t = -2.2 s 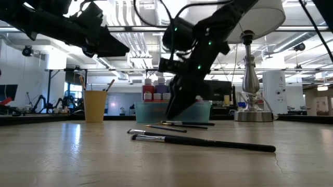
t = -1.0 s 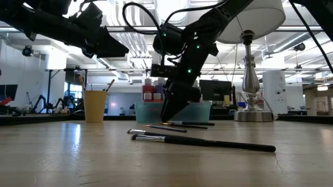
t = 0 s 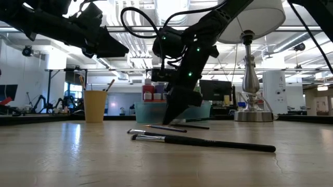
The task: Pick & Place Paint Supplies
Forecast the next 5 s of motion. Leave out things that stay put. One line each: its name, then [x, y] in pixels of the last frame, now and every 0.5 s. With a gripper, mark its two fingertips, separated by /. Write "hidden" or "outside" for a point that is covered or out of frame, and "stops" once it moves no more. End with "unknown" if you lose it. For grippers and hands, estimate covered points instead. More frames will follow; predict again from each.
black brush with silver ferrule: [188, 120] [183, 74] [172, 26] [171, 18] [171, 19] [170, 20] [170, 21] [156, 24] [121, 33] [106, 55] [101, 71]
robot's left gripper: [124, 54]/[128, 50] [124, 55]/[128, 50] [135, 49]/[138, 41] [161, 17]/[160, 4] [172, 7]/outside [172, 5]/outside [171, 3]/[171, 1] [161, 8]/[162, 7] [126, 24]/[127, 24] [109, 48]/[110, 48] [102, 62]/[103, 62]
robot's right gripper: [163, 122]/[163, 122] [164, 70]/[164, 70] outside outside outside outside outside outside/[175, 4] [198, 32]/[195, 43] [202, 27]/[197, 40] [202, 26]/[197, 40]

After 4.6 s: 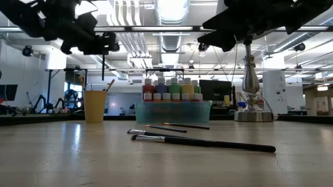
black brush with silver ferrule: [104, 59] [100, 74] [100, 88] [101, 93] [104, 96] stops
robot's left gripper: [107, 52]/[108, 52] [103, 64]/[104, 64] [104, 78]/[105, 78] [104, 83]/[106, 83] [106, 80]/[113, 80] [116, 47]/[121, 43] [118, 3]/outside outside stops
robot's right gripper: [202, 27]/[197, 40] [202, 26]/[197, 40] [201, 27]/[197, 40] [201, 29]/[197, 39] [201, 32]/[198, 40] [201, 29]/[198, 40] [196, 38]/[194, 51] [170, 81]/[175, 85] [158, 106]/[168, 108] [158, 118]/[170, 118] [156, 125]/[167, 125]

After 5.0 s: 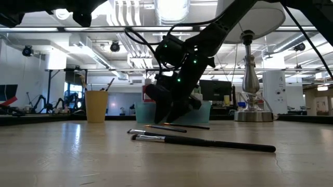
long black brush with orange bristles: [186, 126] [183, 126] [184, 126] [184, 126] [184, 126] [183, 126] [183, 126] [183, 126] [194, 126] [198, 125] [198, 125]
robot's right gripper: [156, 125]/[167, 125] [162, 126]/[166, 126] [165, 127]/[166, 127] [158, 124]/[165, 123] [164, 123]/[173, 123] [167, 126]/[176, 125] [170, 128]/[182, 127] [172, 129]/[179, 128] [174, 128]/[174, 128] [172, 128]/[173, 127] [170, 127]/[173, 127]

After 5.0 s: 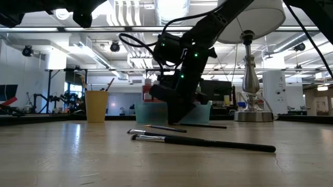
long black brush with orange bristles: [198, 125] [200, 125] [196, 111] [210, 81] [214, 27] [215, 6] [214, 5] [213, 5] stops
robot's left gripper: outside outside outside outside [117, 3]/outside outside outside outside outside outside outside
robot's right gripper: [170, 127]/[173, 127] [172, 127]/[172, 127] [169, 107]/[169, 107] [179, 78]/[179, 78] outside outside stops

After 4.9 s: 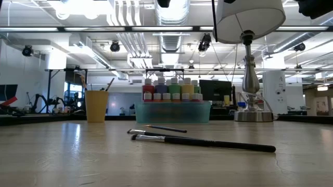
long black brush with orange bristles: [213, 5] [203, 11] [193, 17] [152, 28] [110, 40] [100, 49] [100, 58] [98, 71] [98, 82] [99, 89] [99, 93]
robot's left gripper: outside outside outside outside [107, 22]/[108, 22] [102, 38]/[102, 38] [102, 46]/[103, 46] [98, 60]/[99, 60] [100, 69]/[101, 69] [101, 79]/[102, 79] [104, 77]/[108, 77]

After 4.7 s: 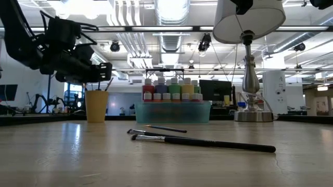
long black brush with orange bristles: [98, 92] [100, 94] [102, 96] stops
robot's left gripper: [100, 79]/[102, 79] [103, 75]/[109, 74] [113, 40]/[117, 38] [119, 24]/[121, 20] [129, 29]/[130, 24] [129, 31]/[130, 26] [129, 35]/[130, 30] stops
robot's right gripper: outside outside outside outside outside/[211, 8] [175, 27]/[180, 39] [145, 77]/[157, 83] [140, 107]/[153, 108] [141, 123]/[154, 123] [144, 125]/[152, 124] [148, 128]/[148, 128]

